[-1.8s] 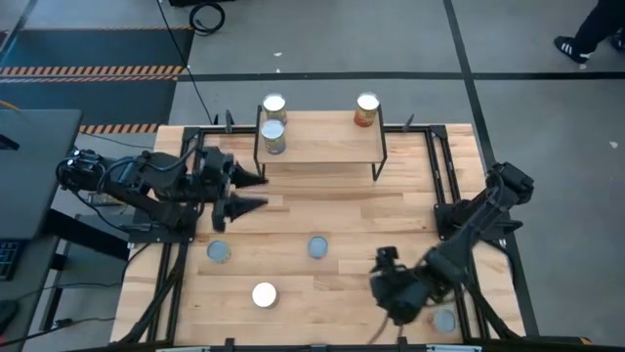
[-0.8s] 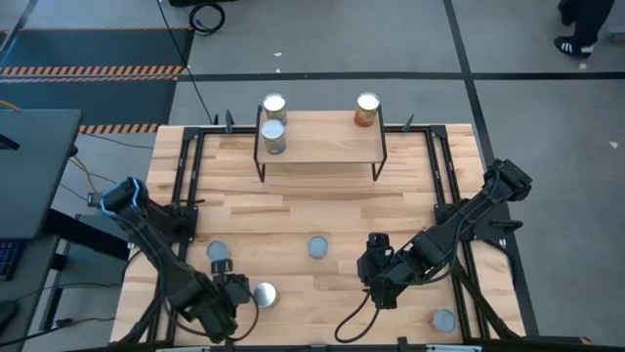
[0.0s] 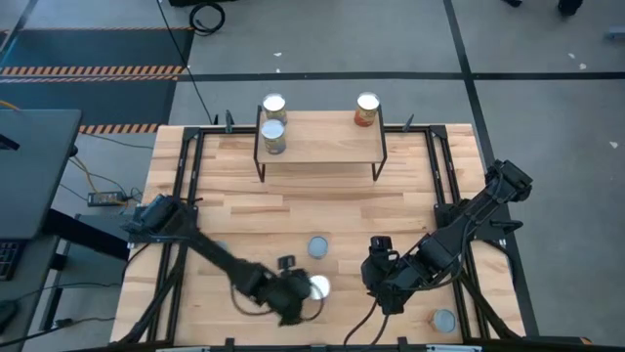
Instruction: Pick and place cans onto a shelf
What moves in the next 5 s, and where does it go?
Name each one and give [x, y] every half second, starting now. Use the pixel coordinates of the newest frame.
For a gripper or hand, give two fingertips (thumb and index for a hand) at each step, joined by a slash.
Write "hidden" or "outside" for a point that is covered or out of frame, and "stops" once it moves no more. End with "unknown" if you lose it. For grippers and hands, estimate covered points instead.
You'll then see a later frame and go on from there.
tall orange-labelled can: [318, 287] [346, 279] [346, 279] [346, 279] [341, 278] [330, 275] [346, 189] [364, 141] stops
robot's left gripper: [309, 282]/[311, 294] [315, 270]/[317, 281] [289, 257]/[292, 269] [285, 254]/[288, 266] [279, 257]/[282, 269] [274, 227]/[275, 239] [267, 187]/[267, 200] [265, 137]/[269, 149] [257, 114]/[263, 126] [258, 122]/[264, 137] [261, 134]/[265, 149]
robot's right gripper: [369, 294]/[364, 266] [362, 297]/[356, 267] [346, 290]/[339, 262] [349, 293]/[341, 265] [347, 294]/[338, 269] [335, 293]/[327, 270] [343, 200]/[347, 177] [360, 145]/[368, 127] [360, 145]/[369, 127] [361, 143]/[371, 123] [361, 135]/[372, 115]

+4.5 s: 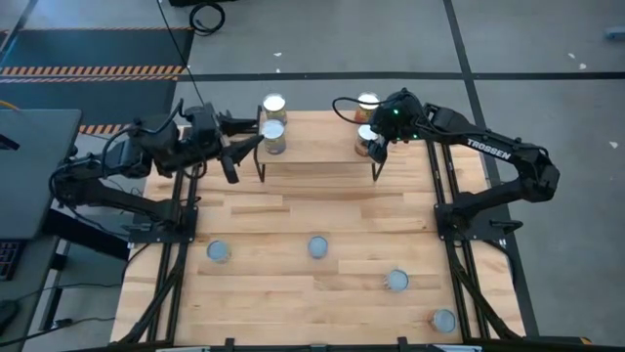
robot's left gripper: [258, 122]/[264, 137] [261, 134]/[265, 149] [263, 143]/[267, 158] [263, 143]/[267, 158] [262, 142]/[266, 157] [262, 142]/[266, 158] [262, 142]/[266, 158] [260, 141]/[263, 156] [256, 160]/[257, 176] [253, 185]/[253, 201] [252, 183]/[253, 199]
robot's right gripper: [361, 143]/[371, 123] [361, 135]/[372, 115] [383, 139]/[395, 119] [378, 135]/[390, 116] [365, 121]/[380, 103] [367, 129]/[380, 111] [367, 129]/[380, 111] [366, 120]/[381, 101] [354, 212]/[356, 189] [398, 287]/[397, 264] [403, 300]/[396, 274]

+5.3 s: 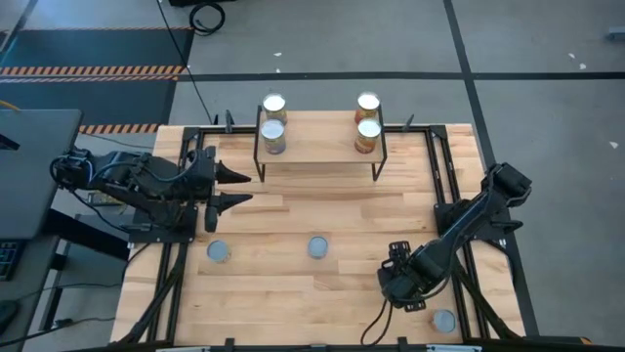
small white and red can: hidden hidden hidden [332, 156] [332, 145] [335, 139] [339, 139] stops
robot's left gripper: [252, 180]/[253, 196] [252, 180]/[253, 196] [252, 180]/[253, 196] [252, 179]/[253, 195] [253, 168]/[256, 183] stops
robot's right gripper: [402, 295]/[395, 267] [404, 293]/[397, 269] [375, 268]/[375, 249] [339, 181]/[346, 164] [331, 155]/[338, 138] [336, 150]/[342, 135] [345, 148]/[345, 131] [345, 149]/[345, 131] [345, 151]/[344, 131] [336, 146]/[337, 124] [325, 144]/[327, 123]

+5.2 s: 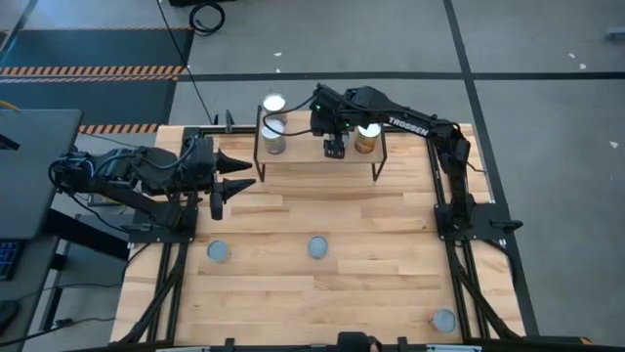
robot's left gripper: [253, 166]/[256, 180] [253, 166]/[256, 180] [254, 166]/[256, 181] [254, 180]/[252, 197] [251, 190]/[249, 206] [233, 202]/[232, 216] [232, 195]/[233, 210] [234, 183]/[237, 198] [238, 171]/[242, 186] [239, 144]/[246, 155] [229, 117]/[239, 125]
robot's right gripper: [326, 144]/[328, 123] [329, 143]/[331, 122] [328, 137]/[331, 116] [320, 204]/[316, 181] [315, 264]/[307, 237] [324, 263]/[317, 240] [321, 260]/[314, 236] [325, 262]/[319, 240] [343, 241]/[339, 222] [323, 150]/[328, 131] [326, 112]/[337, 100]

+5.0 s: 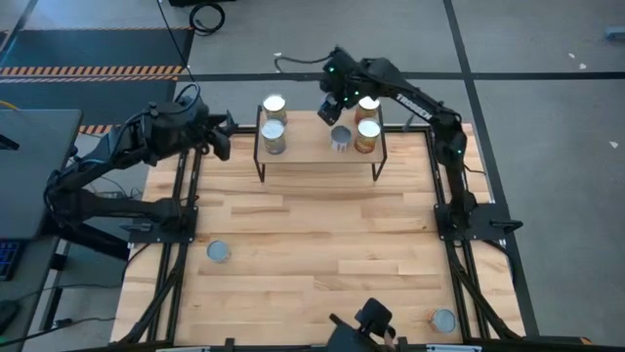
hand on the right: [375, 349]/[387, 331] [374, 348]/[387, 328] [374, 345]/[386, 321] [376, 341]/[386, 312] [377, 340]/[388, 311] [380, 339]/[391, 311] [383, 335]/[394, 306] [383, 332]/[393, 303] [383, 331]/[392, 301] [381, 333]/[392, 304] [384, 338]/[395, 310]
robot's left gripper: [229, 117]/[239, 125] [226, 109]/[237, 116] [227, 105]/[237, 112] [228, 101]/[238, 107] stops
robot's right gripper: [326, 112]/[337, 100] [327, 116]/[339, 104] [329, 117]/[339, 101] [333, 124]/[338, 106] [333, 124]/[340, 107] [334, 120]/[341, 102] [336, 110]/[344, 95] [336, 112]/[341, 96] [337, 114]/[343, 97] [336, 116]/[341, 99] [336, 108]/[342, 91]

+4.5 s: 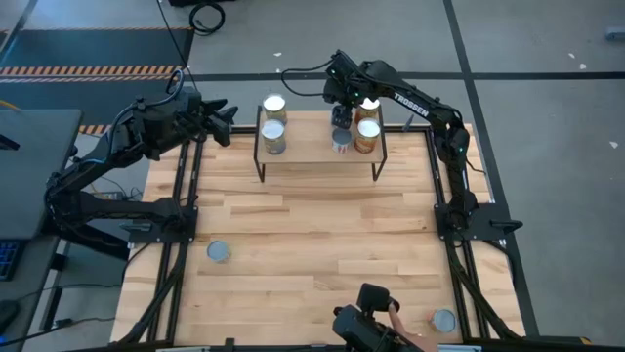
robot's left gripper: [228, 101]/[238, 107] [227, 100]/[237, 107] [240, 132]/[244, 144] [259, 204]/[259, 217] [280, 255]/[280, 268] [290, 255]/[291, 267] [295, 214]/[299, 227] [256, 160]/[261, 173] [252, 142]/[259, 154] stops
robot's right gripper: [336, 115]/[342, 99] [335, 107]/[342, 91] [323, 132]/[328, 112] [340, 232]/[341, 208] [405, 313]/[404, 288] [393, 277]/[394, 251] [342, 188]/[343, 165] [338, 155]/[340, 138] stops

